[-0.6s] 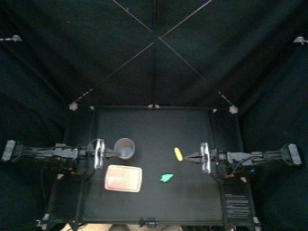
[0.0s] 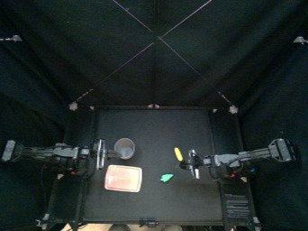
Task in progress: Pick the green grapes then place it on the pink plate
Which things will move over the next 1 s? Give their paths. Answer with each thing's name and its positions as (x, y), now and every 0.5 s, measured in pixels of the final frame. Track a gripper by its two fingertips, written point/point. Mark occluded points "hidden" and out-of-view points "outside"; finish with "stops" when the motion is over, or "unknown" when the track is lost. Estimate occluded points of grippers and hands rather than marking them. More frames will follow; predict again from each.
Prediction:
robot's right gripper: (179, 168)/(179, 168) (177, 177)/(174, 169) (170, 182)/(167, 174)

